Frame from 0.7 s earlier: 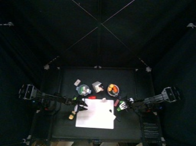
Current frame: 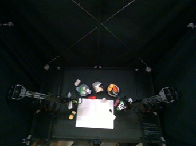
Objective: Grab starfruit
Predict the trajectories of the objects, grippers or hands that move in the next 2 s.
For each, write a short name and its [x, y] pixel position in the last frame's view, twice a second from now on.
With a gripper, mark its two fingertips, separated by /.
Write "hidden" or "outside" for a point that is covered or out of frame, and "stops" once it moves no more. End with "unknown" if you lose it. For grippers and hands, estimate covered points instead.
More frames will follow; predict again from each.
robot's left gripper: [79, 99]/[79, 105] [74, 98]/[77, 102] [73, 96]/[78, 99] [72, 100]/[78, 102] [74, 100]/[79, 102]
robot's right gripper: [117, 105]/[122, 102] [116, 105]/[121, 102] [116, 105]/[120, 102] [114, 104]/[119, 101] [114, 104]/[118, 100]

